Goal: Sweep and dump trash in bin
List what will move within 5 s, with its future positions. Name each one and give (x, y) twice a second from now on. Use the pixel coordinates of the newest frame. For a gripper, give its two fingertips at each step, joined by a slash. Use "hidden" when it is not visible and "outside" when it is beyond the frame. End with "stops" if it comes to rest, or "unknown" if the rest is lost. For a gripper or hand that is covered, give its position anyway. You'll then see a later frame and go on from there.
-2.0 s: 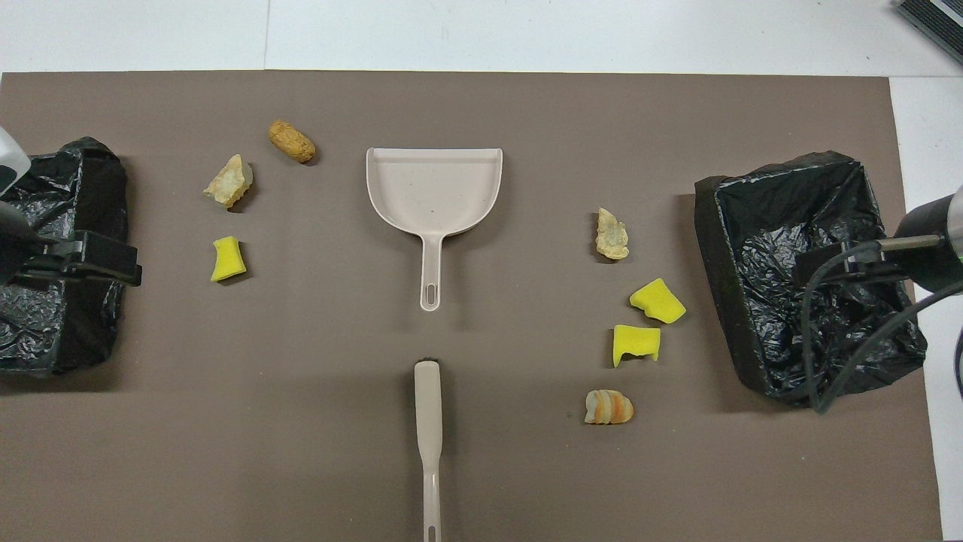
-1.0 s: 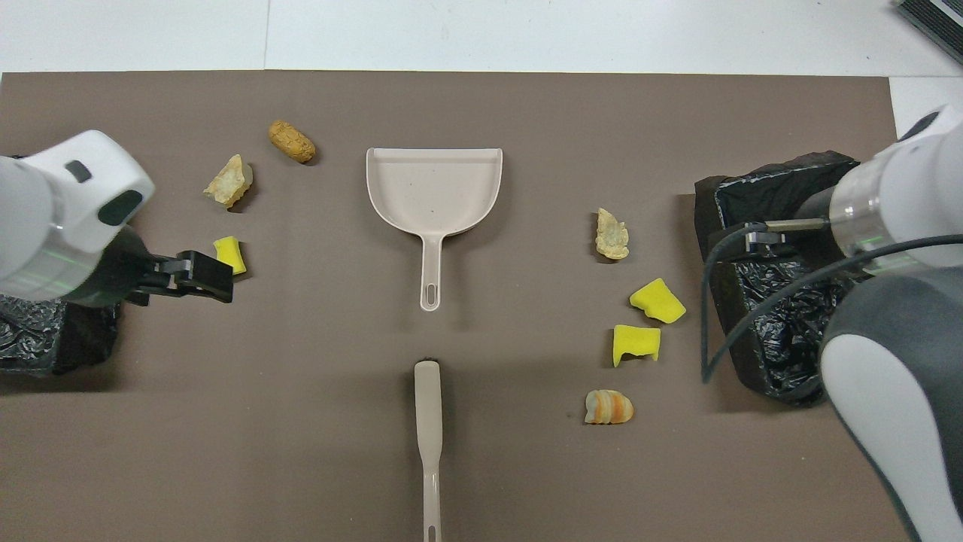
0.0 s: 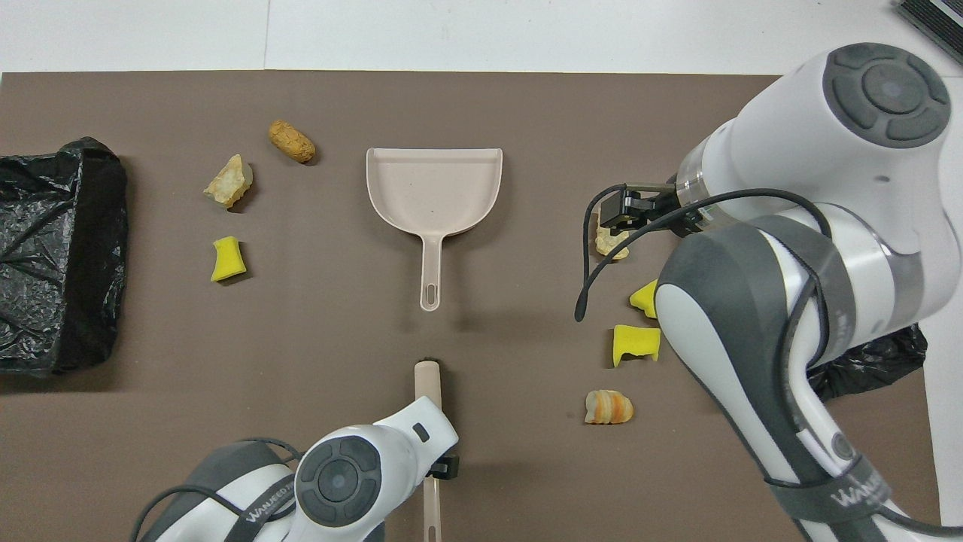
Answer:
beige dustpan: (433, 208) (433, 208) (433, 208) (433, 208) (433, 208) (433, 208) (456, 204) (450, 196) (445, 203) (450, 227) (454, 233)
beige hand brush: (429, 450) (429, 450) (429, 447) (378, 422) (258, 355) (206, 332) (199, 324) (174, 289) (173, 231) (204, 175) (261, 177)
brown oblong nugget: (292, 142) (292, 142) (292, 142) (292, 142) (292, 142) (292, 142) (292, 142) (292, 142) (292, 142) (292, 142) (321, 161)
robot's left gripper: (437, 457)/(379, 449) (458, 490)/(405, 482) (440, 486)/(424, 484) (386, 457)/(369, 455) (258, 395)/(241, 392) (199, 372)/(182, 367) (196, 369)/(179, 365) (171, 333)/(154, 330) (162, 267)/(145, 263) (183, 199)/(167, 194) (254, 206)/(240, 200)
robot's right gripper: (686, 235)/(616, 227) (680, 236)/(611, 228) (671, 236)/(603, 226) (585, 244)/(522, 233) (484, 268)/(428, 255) (457, 281)/(422, 275) (453, 273)/(432, 271) (494, 249)/(476, 257) (519, 252)/(505, 268) (531, 265)/(519, 281) (537, 262)/(525, 279)

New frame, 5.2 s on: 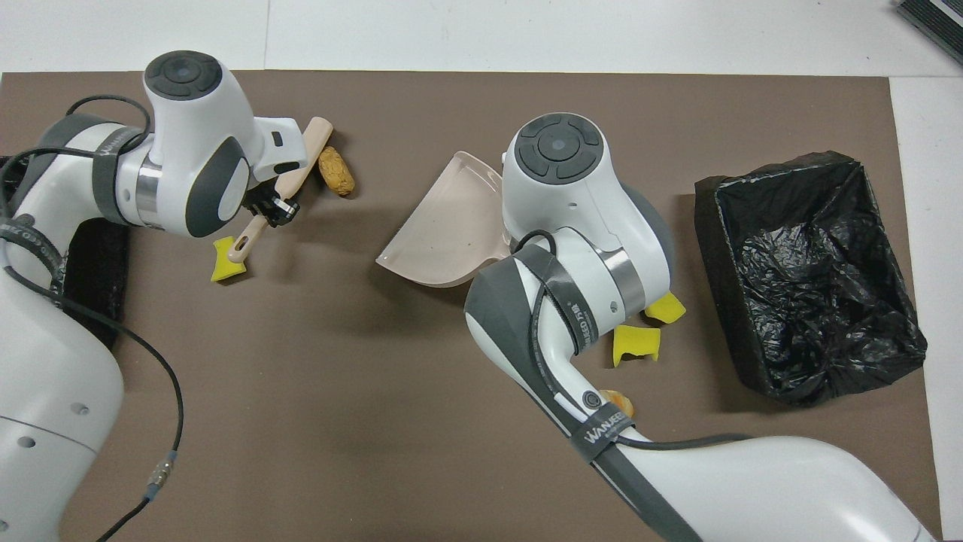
beige dustpan: (456, 232) (462, 240) (454, 242) (441, 243) (431, 247) (428, 248) (430, 249) (434, 252) stops
beige hand brush: (284, 187) (343, 230) (357, 252) (279, 240) (225, 222) (265, 218) (321, 242) (330, 268) (256, 278) (195, 289) (226, 299)
brown oblong nugget: (336, 170) (385, 217) (427, 218) (436, 199) (422, 201) (418, 204) (422, 205) (425, 210) (419, 214) stops
striped croissant piece: hidden hidden hidden (293, 179) (293, 179) (321, 190) (367, 218) (370, 239) (357, 242) stops
yellow sponge scrap: (227, 259) (227, 259) hidden (227, 259) (227, 259) (227, 259) (226, 261) (224, 262) (224, 261) (231, 260) (254, 260)
robot's left gripper: (273, 218)/(260, 211) (332, 261)/(319, 255) (370, 305)/(357, 298) (284, 275)/(267, 273) (204, 262)/(187, 261) (264, 244)/(250, 240) (316, 277)/(303, 270) (326, 311)/(312, 304) (268, 317)/(250, 317) (173, 328)/(155, 333) (208, 335)/(192, 339)
robot's right gripper: (538, 262)/(526, 278) (545, 270)/(534, 287) (539, 266)/(528, 282) (523, 268)/(513, 285) (513, 265)/(505, 283) (513, 266)/(504, 284) (515, 265)/(507, 284) (522, 269)/(514, 287) stops

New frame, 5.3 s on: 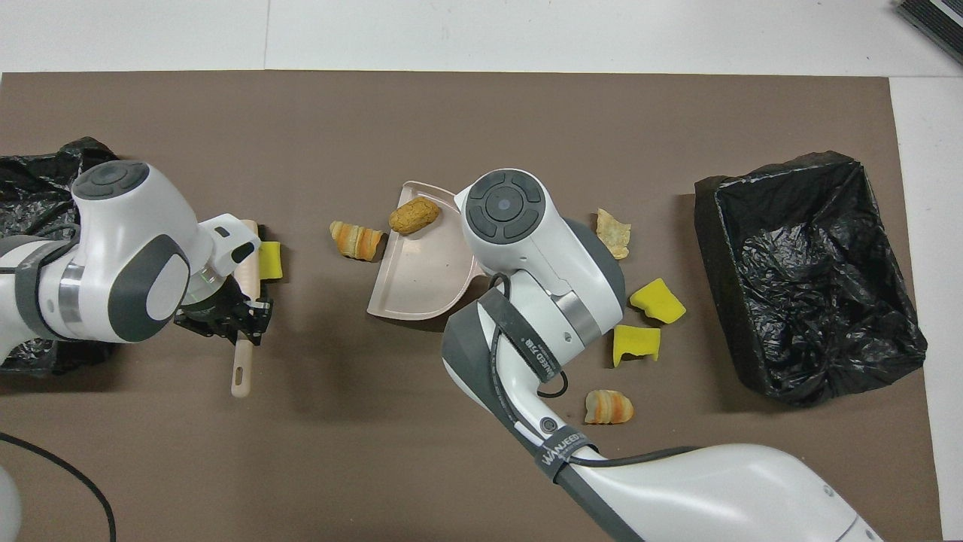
beige dustpan: (435, 257) (435, 257) (435, 258) (439, 259) (435, 258) (432, 257) (434, 255) (443, 244) (449, 234) (457, 227) (470, 210)
beige hand brush: (245, 306) (326, 306) (384, 318) (402, 317) (394, 308) (395, 303) (410, 315) (398, 328) (382, 330) (379, 337) (381, 348)
brown oblong nugget: (414, 215) (419, 217) (452, 229) (455, 223) (452, 226) (450, 229) (452, 226) (462, 217) (472, 207) (482, 200) (497, 182)
striped croissant piece: (357, 241) (374, 243) (440, 265) (454, 262) (446, 265) (439, 267) hidden (449, 252) (457, 243) (465, 236) (481, 218)
yellow sponge scrap: (268, 260) (348, 259) (408, 269) (426, 269) hidden hidden hidden hidden (404, 255) (412, 250) (425, 235)
robot's left gripper: (254, 337)/(238, 338) (335, 336)/(320, 337) (395, 353)/(380, 352) (412, 345)/(397, 346) (396, 335)/(378, 336) (408, 331)/(391, 333) (420, 345)/(402, 348) (405, 358)/(388, 361) (389, 360)/(372, 361) (388, 371)/(371, 372) (389, 380)/(372, 381)
robot's right gripper: (520, 264)/(515, 282) (519, 264)/(514, 283) (521, 265)/(516, 284) (526, 266)/(521, 285) (521, 270)/(516, 289) (517, 280)/(510, 298) (518, 277)/(511, 296) (522, 269)/(513, 286) (530, 261)/(521, 278) (537, 255)/(527, 272) (549, 243)/(540, 260)

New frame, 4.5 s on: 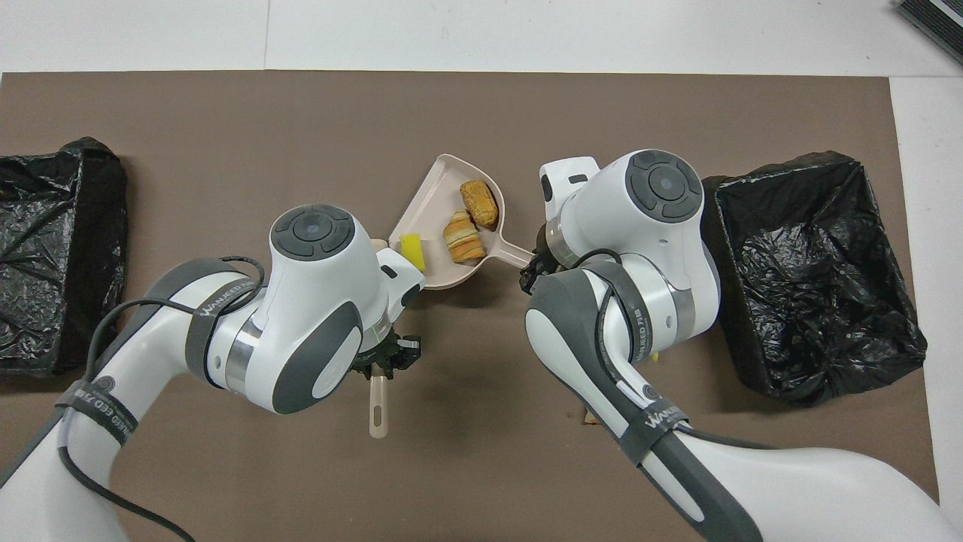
beige dustpan: (456, 229) (469, 212) (506, 191) (583, 171) (688, 182) (786, 213) (851, 248) (876, 270) (883, 258) (871, 244) (792, 208)
beige hand brush: (379, 336) (381, 347) (385, 383) (395, 431) (405, 454) (410, 458) stops
brown oblong nugget: (480, 202) (496, 184) (535, 163) (611, 141) (705, 146) (789, 171) (835, 202) (805, 229) (747, 234) stops
striped croissant piece: (463, 238) (479, 220) (516, 200) (590, 182) (692, 192) (789, 221) (846, 251) (819, 275) (752, 283) stops
yellow sponge scrap: (411, 251) (423, 237) (456, 217) (527, 197) (634, 214) (737, 253) (803, 289) (813, 312) (790, 305) (797, 303) (797, 303)
robot's left gripper: (388, 369)/(371, 370) (388, 379)/(370, 380) (388, 413)/(370, 414) (407, 472)/(390, 474) (419, 494)/(403, 497) (427, 494)/(400, 499) (442, 466)/(383, 479) (428, 446)/(367, 463) (425, 445)/(364, 463) (421, 445)/(359, 461) (402, 430)/(337, 448)
robot's right gripper: (536, 257)/(526, 273) (546, 246)/(537, 263) (596, 223)/(585, 241) (690, 202)/(678, 220) (802, 204)/(795, 225) (918, 229)/(913, 251) outside outside outside outside (927, 227)/(913, 251)

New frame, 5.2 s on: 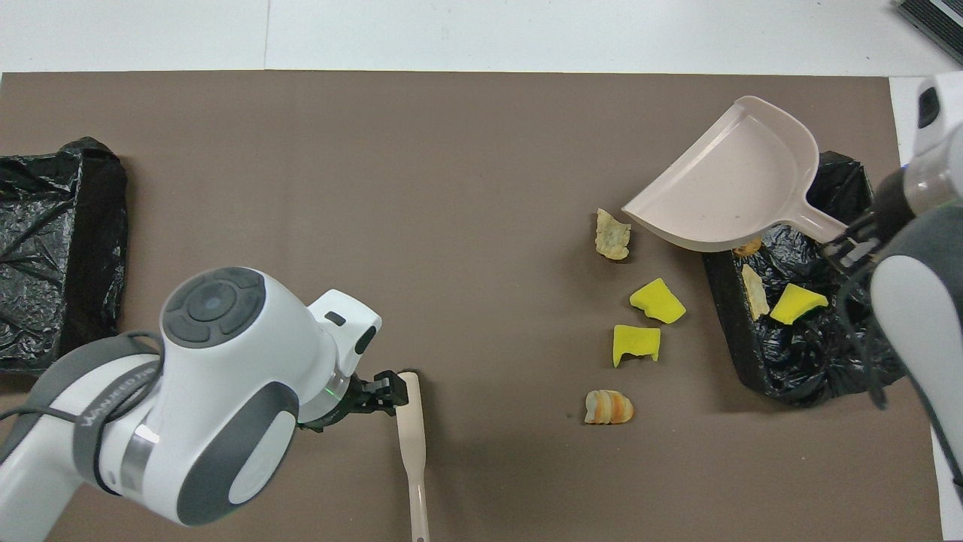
beige dustpan: (743, 185) (634, 197) (508, 227) (453, 234) (439, 232) (439, 232) (439, 232) (439, 232) (439, 232) (419, 215) (382, 190)
robot's left gripper: (389, 407)/(323, 423) (300, 305)/(230, 309) (220, 257)/(147, 254) (179, 264)/(108, 254) (176, 265)/(105, 254) (221, 251)/(150, 241) (348, 250)/(281, 248) (433, 283)/(375, 281) (456, 308)/(407, 305) (439, 302)/(421, 301) (365, 263)/(345, 259)
robot's right gripper: (851, 232)/(831, 250) (686, 249)/(664, 257) (534, 275)/(512, 276) (440, 296)/(419, 293) (449, 290)/(399, 282) (527, 274)/(457, 272) (681, 246)/(610, 260) (737, 239)/(669, 250) (732, 240)/(663, 252) (731, 241)/(662, 253) (662, 272)/(597, 292)

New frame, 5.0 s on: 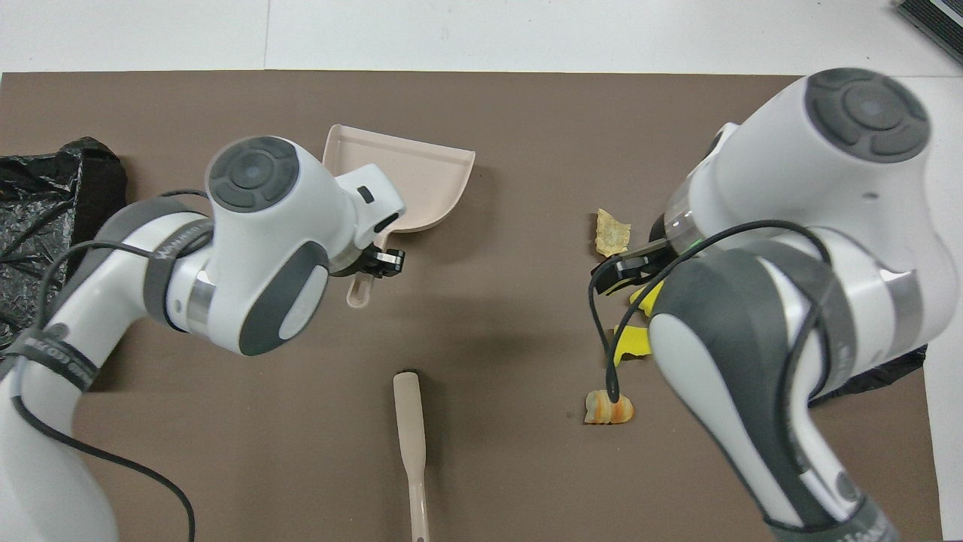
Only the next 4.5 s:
beige dustpan: (391, 193) (292, 161) (252, 179) (259, 200) (260, 204) (261, 206) (262, 208) (265, 209) (291, 222) (353, 263)
beige hand brush: (414, 459) (414, 459) (414, 459) (414, 459) (414, 459) (414, 459) (415, 459) (422, 456) (450, 426) (522, 360)
robot's left gripper: (377, 268)/(358, 265) (242, 234)/(225, 225) (163, 228)/(153, 212) (167, 239)/(161, 222) (169, 242)/(162, 225) (169, 244)/(163, 226) (170, 245)/(163, 228) (170, 245)/(164, 228) (196, 244)/(192, 226) (266, 277)/(265, 259)
robot's right gripper: (675, 266)/(609, 285) (543, 338)/(477, 351) (452, 435)/(389, 444) (440, 472)/(391, 477) (444, 497)/(404, 499) (440, 510)/(403, 513) (436, 507)/(410, 509) (432, 506)/(416, 508) (458, 474)/(442, 478) (573, 389)/(554, 391)

